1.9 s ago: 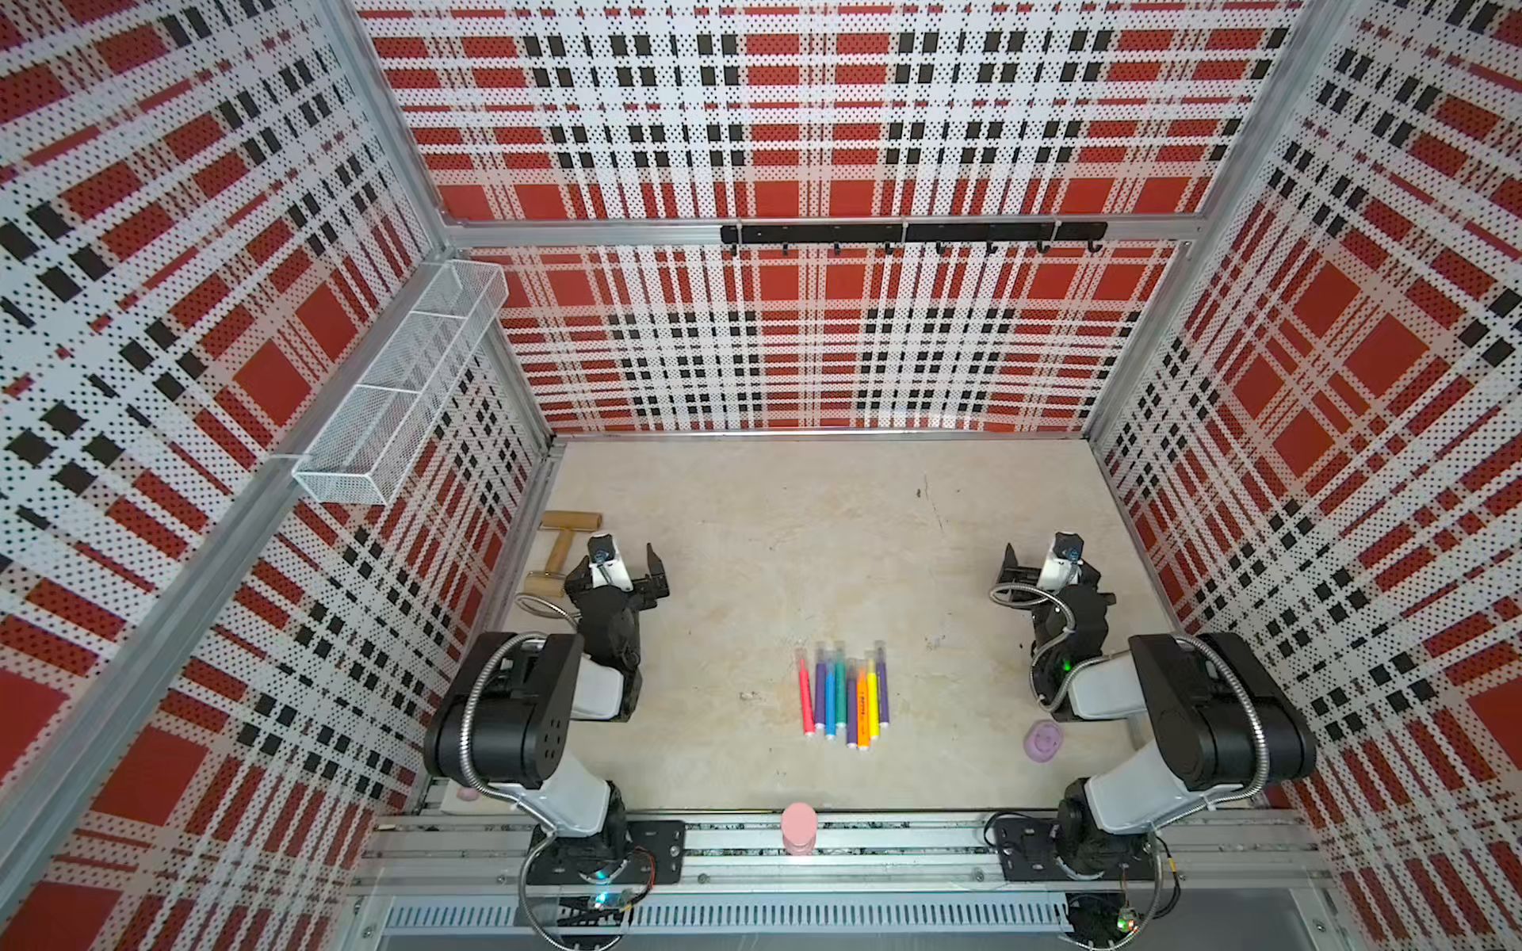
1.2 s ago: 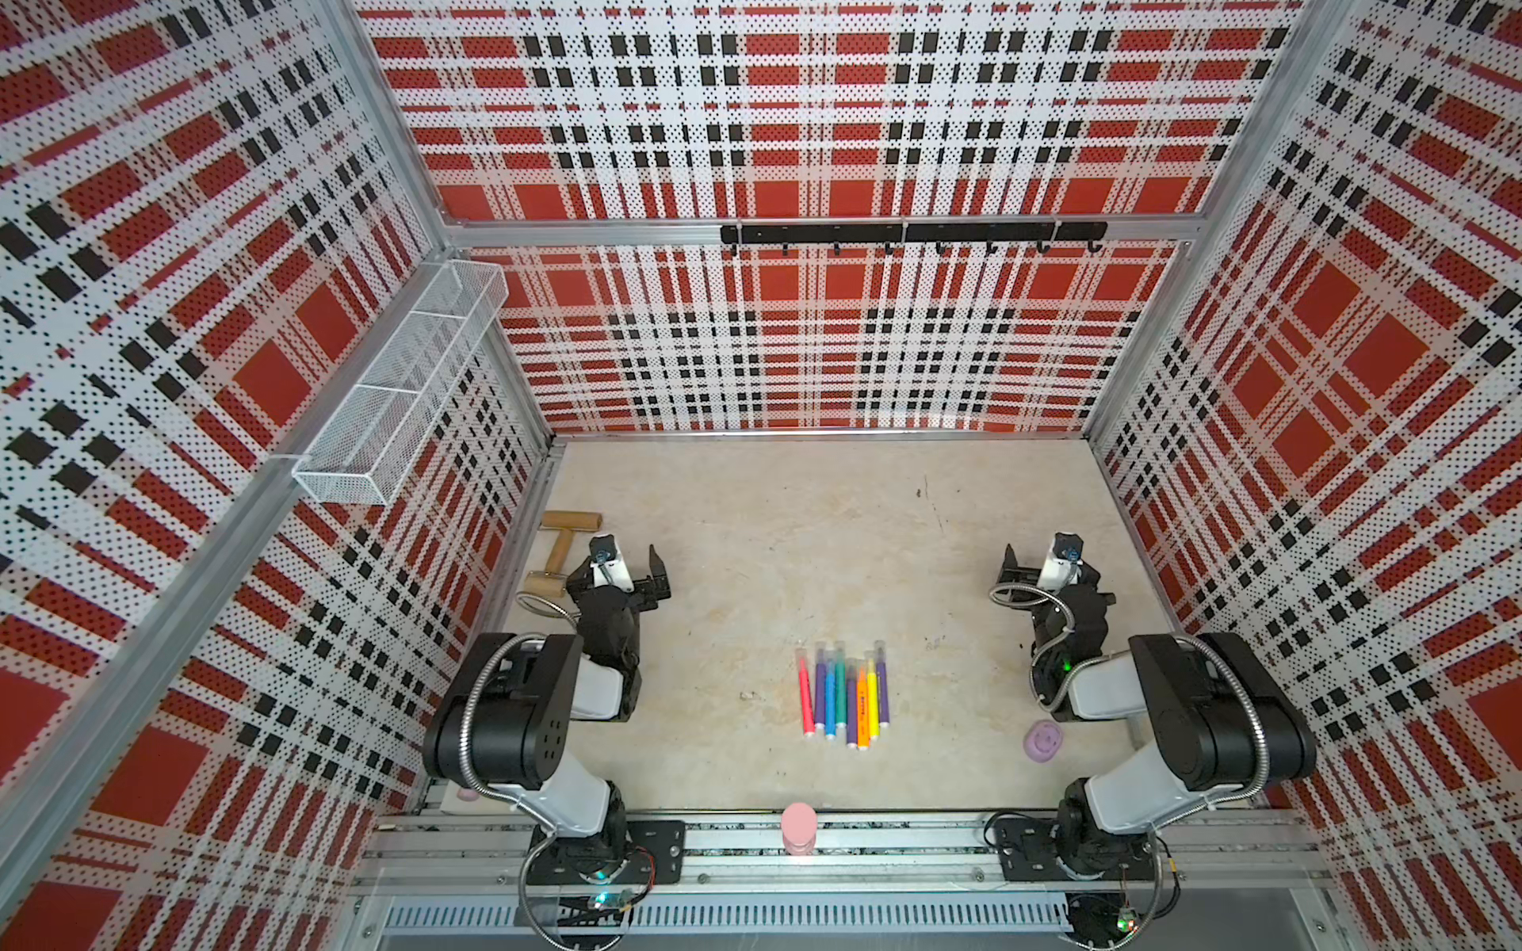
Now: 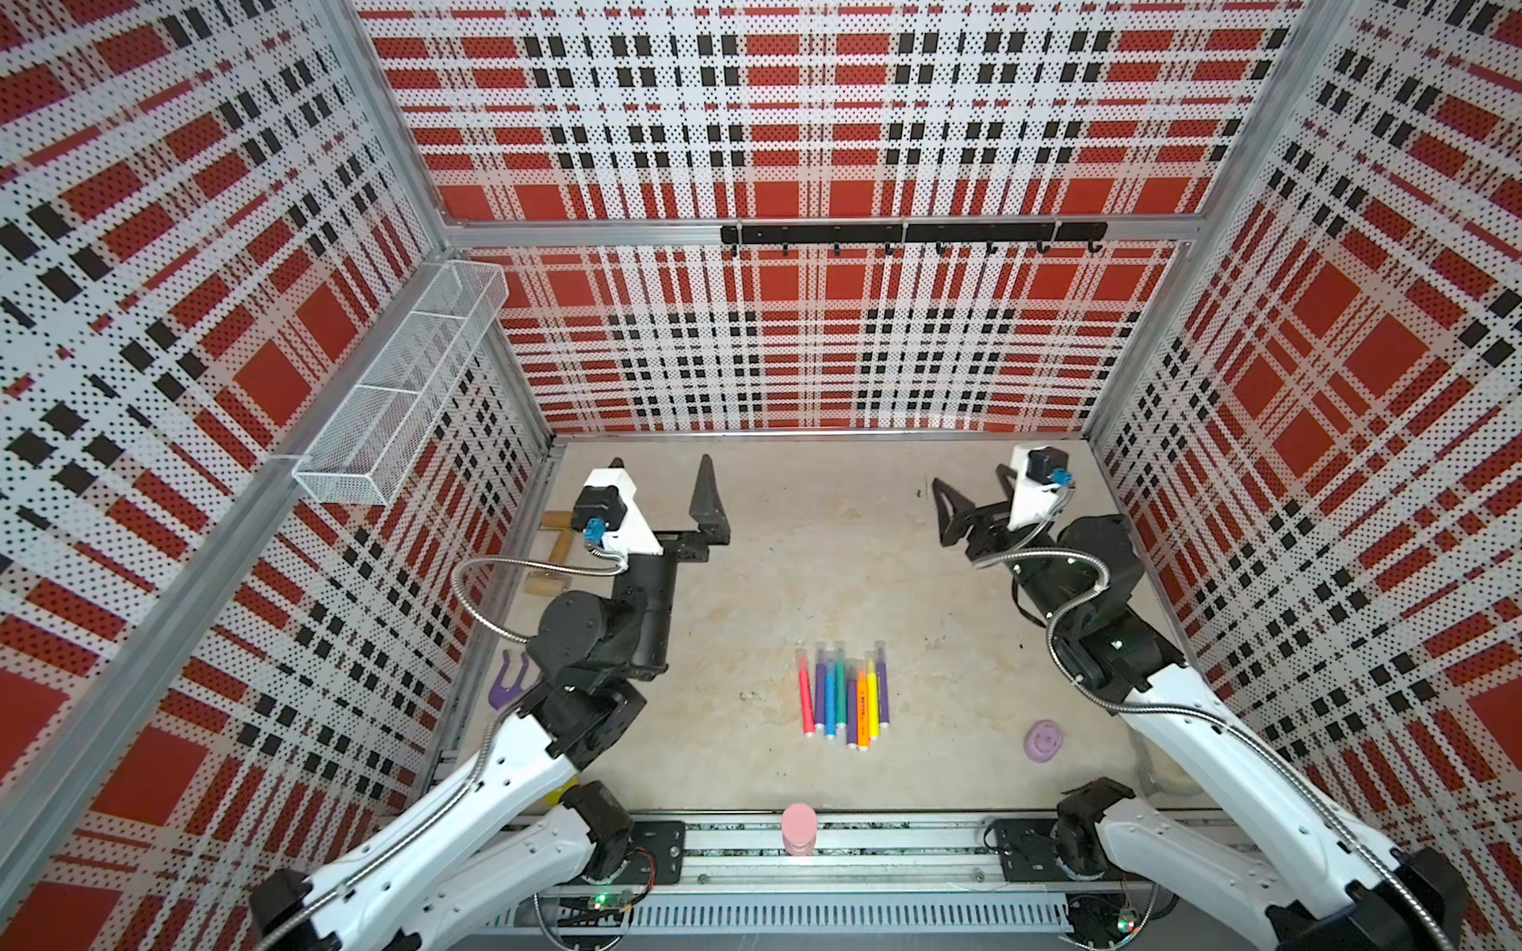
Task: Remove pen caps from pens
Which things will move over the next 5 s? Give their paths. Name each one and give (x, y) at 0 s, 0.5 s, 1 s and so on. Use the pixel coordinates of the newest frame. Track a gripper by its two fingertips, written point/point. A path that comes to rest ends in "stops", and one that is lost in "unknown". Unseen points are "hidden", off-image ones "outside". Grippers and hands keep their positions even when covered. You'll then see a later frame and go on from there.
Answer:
purple pen: (882, 687) (882, 687) (882, 687) (882, 687) (888, 686) (894, 685) (899, 682) (889, 592) (856, 604) stops
clear cap of purple pen: (880, 654) (880, 654) hidden hidden hidden hidden hidden (889, 549) (854, 563) stops
robot's left gripper: (622, 461)/(706, 459) (636, 568)/(712, 580) (658, 584)/(729, 606) (657, 584)/(728, 606) (658, 586)/(728, 608) (658, 585)/(728, 607) (677, 589)/(743, 617) (726, 600)/(771, 652) (799, 607)/(830, 669) (839, 601)/(856, 651) (851, 605)/(859, 637)
robot's right gripper: (934, 484)/(996, 472) (896, 656)/(948, 654) (863, 659)/(906, 657) (874, 655)/(901, 654) (882, 661)/(900, 660) (882, 666)/(895, 664) (885, 654)/(893, 652) (881, 560)/(887, 557) (848, 582)/(851, 575) (853, 600)/(855, 591) (848, 599)/(848, 591)

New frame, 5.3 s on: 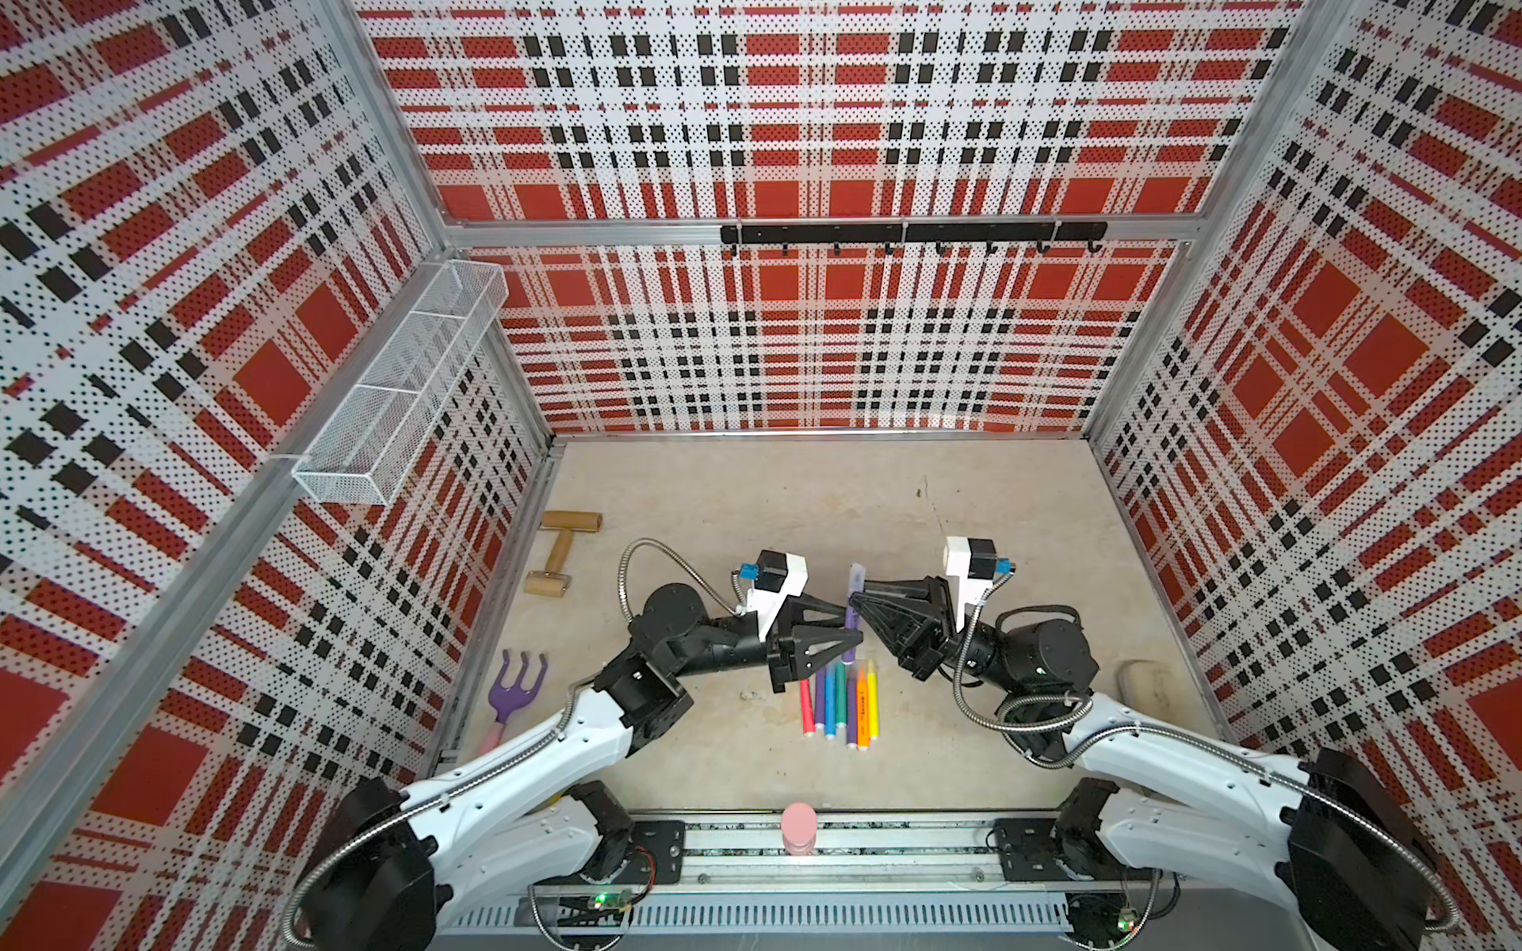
purple pen: (854, 611) (849, 610) (843, 609) (840, 611) (841, 611) (851, 610) (865, 609) (872, 616) (875, 634) (856, 624) (802, 574)
robot's left gripper: (856, 614)/(861, 635) (857, 619)/(860, 630) (847, 617)/(852, 628) (843, 618)/(848, 629) (843, 617)/(849, 628) (849, 617)/(854, 628) (861, 616)/(866, 628) (869, 610)/(875, 622) (874, 663)/(879, 674) (852, 628)/(858, 639) (779, 563)/(789, 569)
robot's right gripper: (851, 597)/(851, 589) (851, 599)/(852, 583) (845, 583)/(864, 534) (831, 578)/(841, 557) (834, 578)/(838, 570) (845, 580)/(849, 572) (872, 575)/(875, 567) (888, 564)/(891, 557) (996, 489)/(1002, 481) (979, 486)/(988, 485) (952, 560)/(961, 559)

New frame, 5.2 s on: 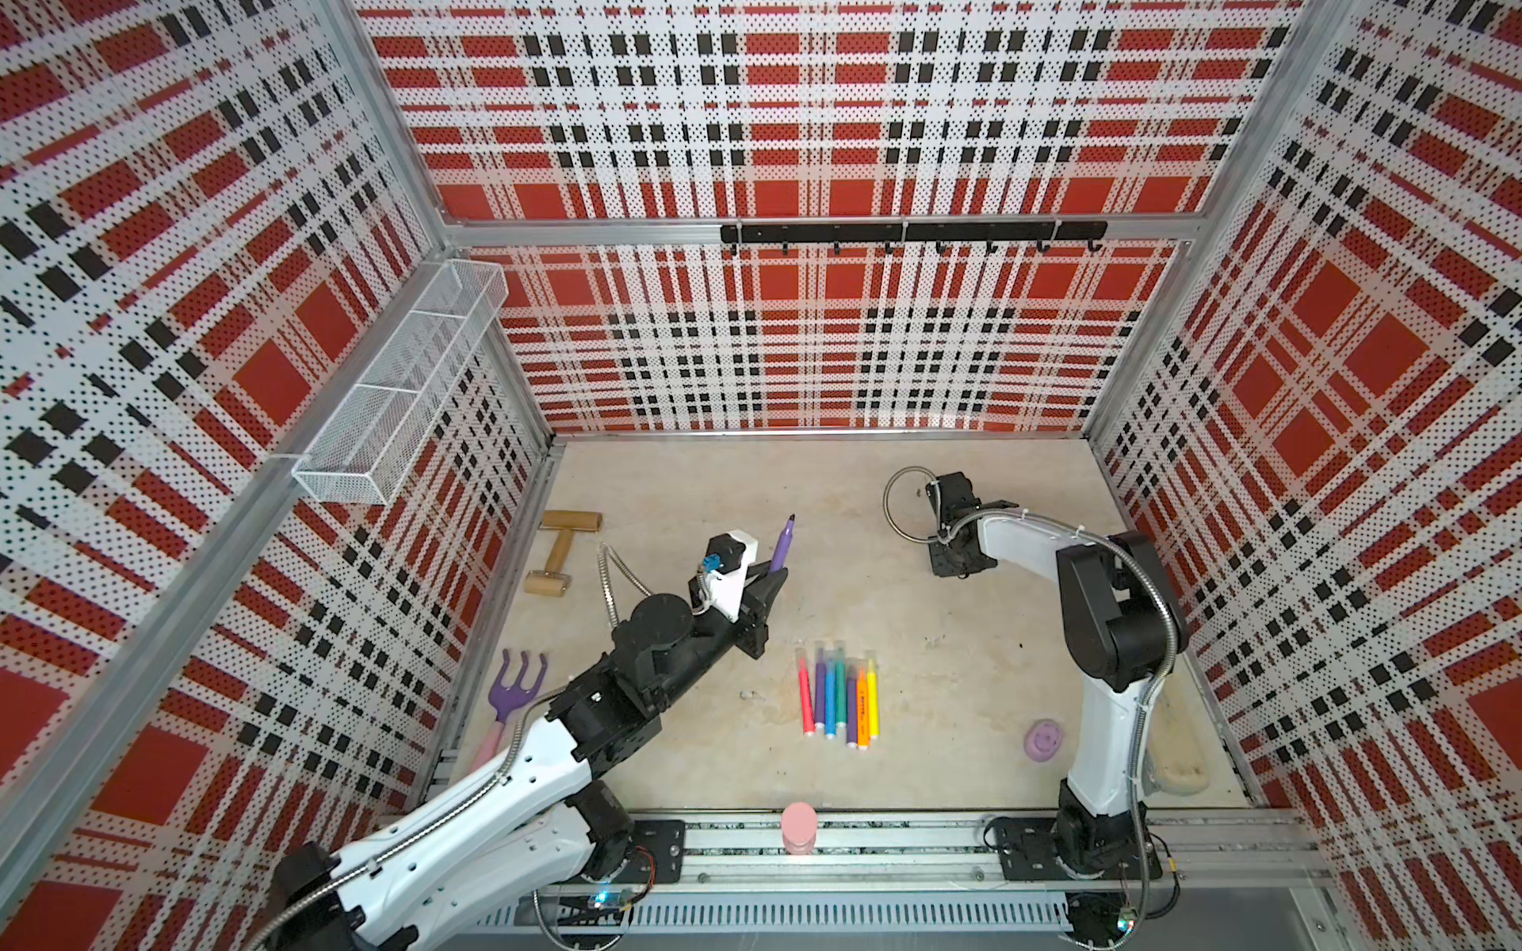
purple pen: (780, 554) (780, 556) (778, 558) (761, 528) hidden (694, 556) (694, 556) (694, 556) (694, 556) hidden (694, 556)
yellow pen: (873, 697) (873, 697) (873, 697) (873, 697) (873, 697) (873, 697) (873, 697) (873, 697) (873, 697) (890, 700) (894, 642)
clear cap of yellow pen: (870, 663) (870, 663) (870, 663) (870, 663) (870, 663) (870, 663) (870, 663) (870, 663) hidden hidden (882, 578)
robot's left gripper: (774, 566)/(784, 571) (771, 567)/(781, 573) (771, 570)/(781, 575) (752, 543)/(763, 546) (705, 559)/(714, 559) (691, 564)/(701, 563) (680, 565)/(712, 564) (667, 536)/(713, 532) (684, 510)/(738, 510) (710, 512)/(763, 517) (766, 559)/(806, 592)
robot's right gripper: (954, 563)/(962, 562) (964, 545)/(972, 544) (962, 548)/(982, 545) (951, 546)/(994, 539) (937, 527)/(992, 521) (924, 605)/(976, 599) (880, 657)/(924, 647) (868, 678)/(904, 670) (863, 673)/(891, 668) (877, 667)/(885, 666) (880, 607)/(889, 606)

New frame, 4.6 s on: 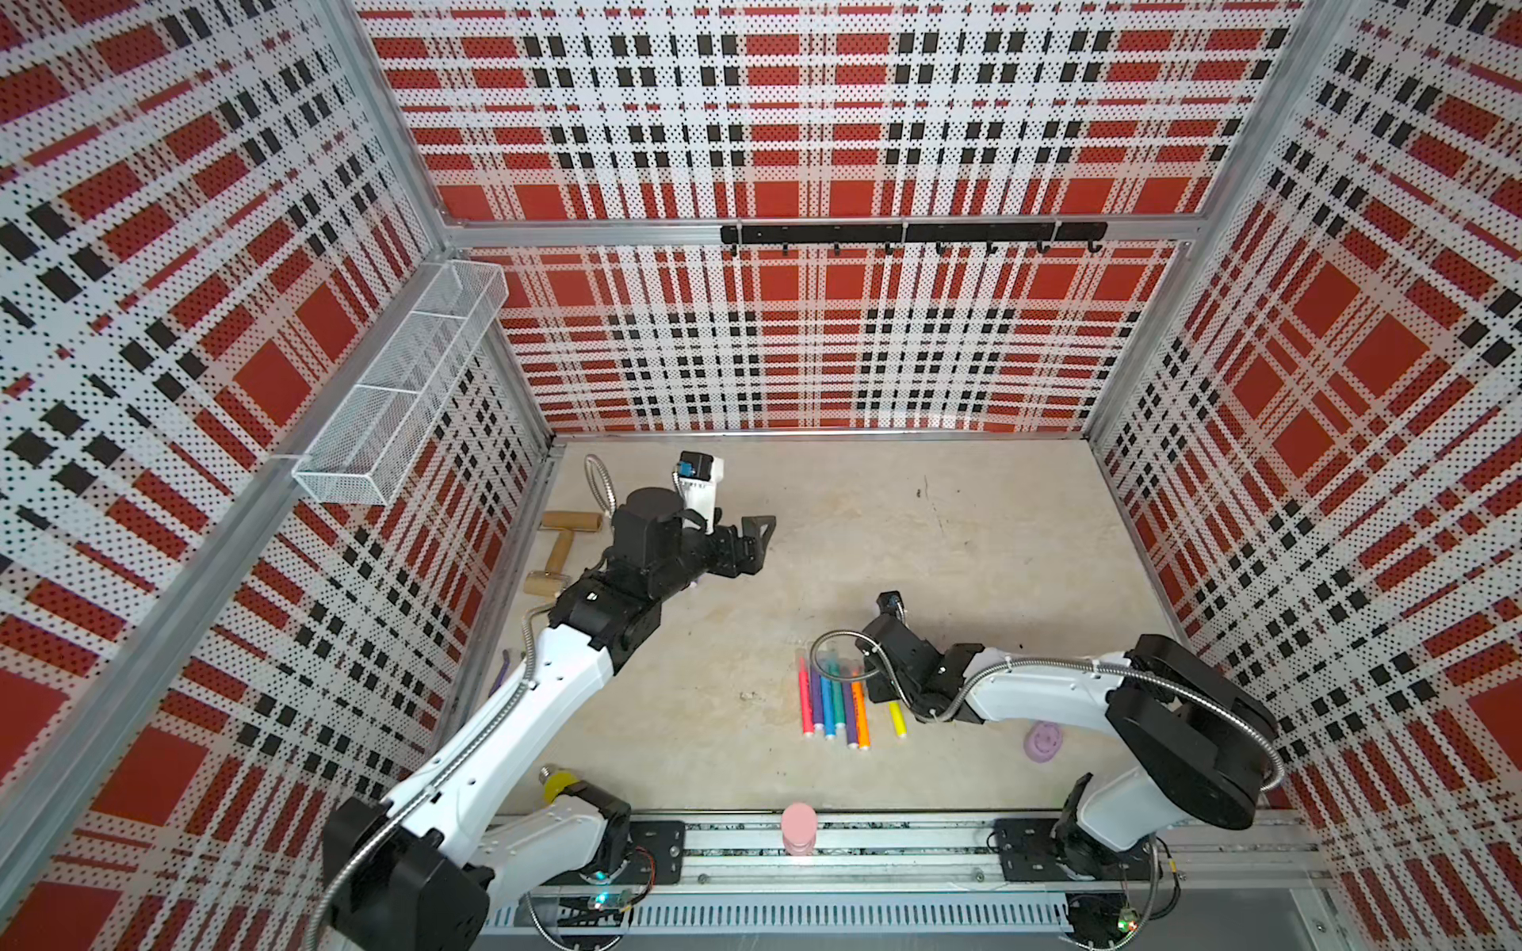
yellow pen: (894, 701) (894, 628) (870, 611) (851, 606) (841, 604) (835, 602) (827, 597) (823, 600) (821, 603) (832, 600) (851, 594)
clear cap of yellow pen: hidden (882, 578) (863, 566) (848, 563) (842, 563) (840, 563) (832, 560) (830, 567) (828, 571) (843, 569) (868, 563)
robot's left gripper: (723, 513)/(775, 522) (772, 568)/(810, 604) (821, 597)/(836, 639) (839, 608)/(847, 653) (845, 607)/(851, 637) (842, 621)/(845, 631) (830, 617)/(835, 626) (825, 622)/(830, 630) (824, 615)/(829, 623) (822, 612)/(828, 620) (842, 603)/(848, 611)
robot's right gripper: (880, 666)/(888, 665) (876, 583)/(885, 580) (860, 575)/(864, 568) (848, 573)/(850, 565) (838, 573)/(839, 565) (840, 575)/(845, 559) (824, 540)/(852, 513) (819, 546)/(842, 526) (816, 562)/(834, 544) (817, 559)/(823, 553) (870, 550)/(874, 546)

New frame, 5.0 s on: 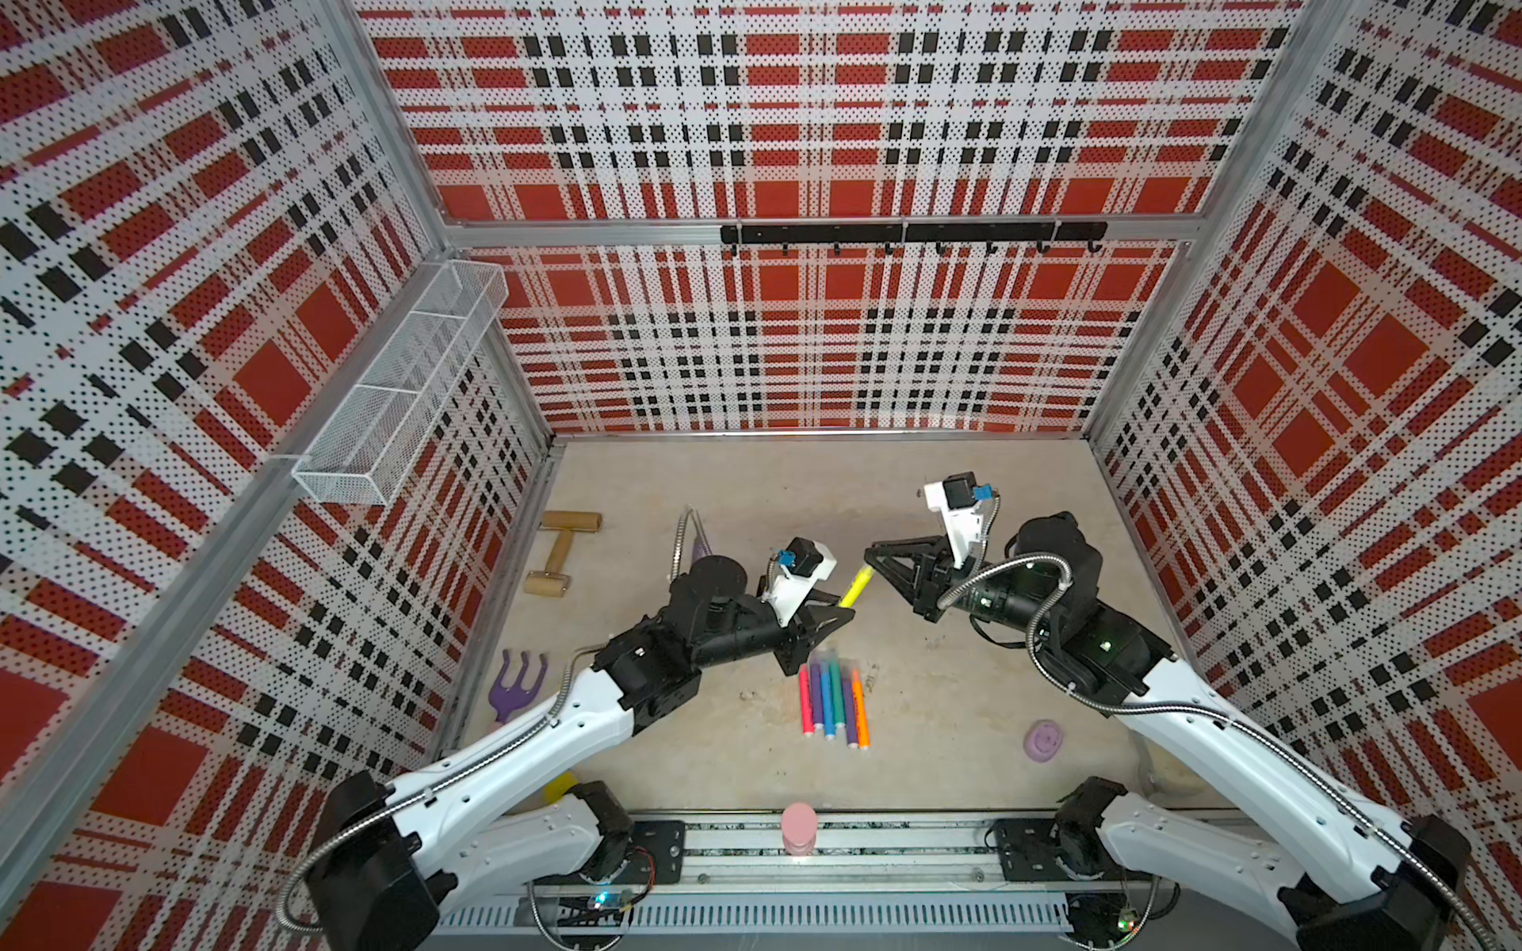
yellow pen: (851, 594) (874, 597) (871, 613) (829, 586) (807, 571) (802, 567) (779, 554) (742, 547) hidden hidden (728, 566)
robot's left gripper: (842, 603)/(848, 611) (864, 602)/(869, 611) (862, 659)/(867, 667) (827, 619)/(834, 625) (798, 589)/(806, 594) (794, 587)/(802, 593) (782, 580)/(790, 584) (732, 571)/(740, 572) (732, 557)/(740, 557) (722, 577)/(738, 576) (713, 562)/(751, 562)
robot's right gripper: (870, 550)/(874, 546) (901, 547)/(906, 544) (994, 476)/(1001, 474) (981, 432)/(992, 432) (966, 554)/(974, 553) (952, 556)/(960, 554) (941, 556)/(966, 551) (921, 525)/(956, 518) (904, 571)/(941, 564) (881, 602)/(916, 594) (869, 635)/(901, 628)

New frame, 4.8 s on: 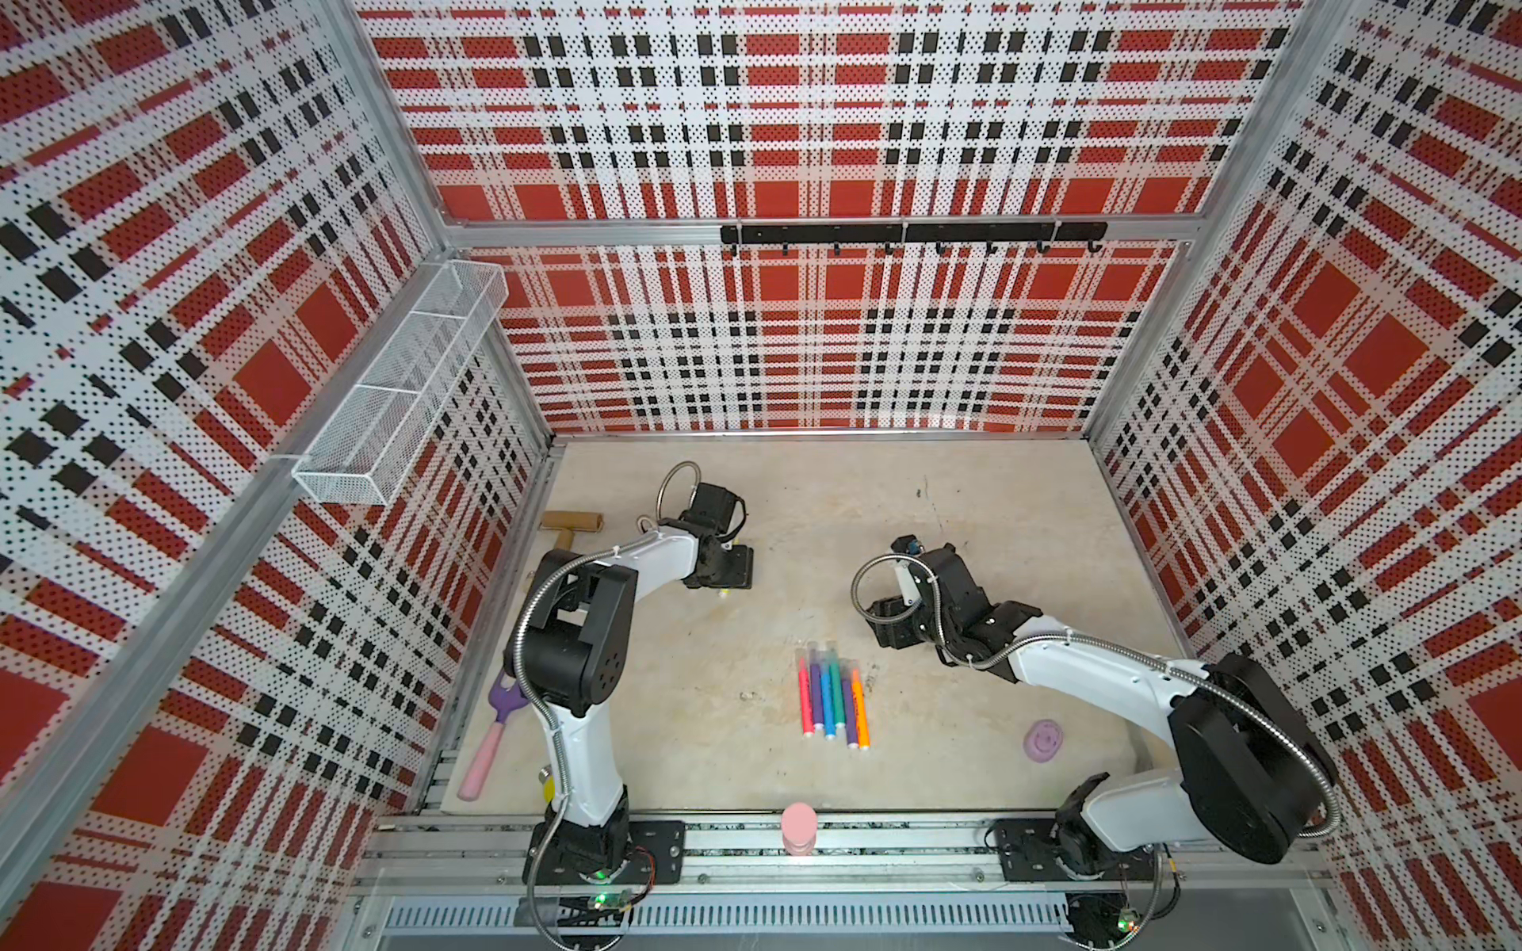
orange pen: (861, 704) (861, 704) (861, 704) (861, 704) (870, 694) (882, 682) (894, 670) (873, 635) (859, 611) (856, 605) (853, 599)
robot's left gripper: (714, 575)/(749, 576) (709, 522)/(750, 523) (697, 505)/(743, 507) (699, 509)/(745, 512) (700, 511)/(747, 513) (700, 512)/(747, 514) (755, 543)/(799, 565) (813, 594)/(836, 623) (841, 607)/(857, 644) (847, 607)/(861, 640) (855, 620)/(862, 635)
robot's right gripper: (867, 616)/(901, 608) (850, 665)/(881, 655) (834, 683)/(859, 672) (852, 674)/(869, 669) (856, 686)/(871, 681) (856, 686)/(867, 682) (875, 642)/(883, 640) (878, 578)/(883, 573) (853, 584)/(856, 578) stops

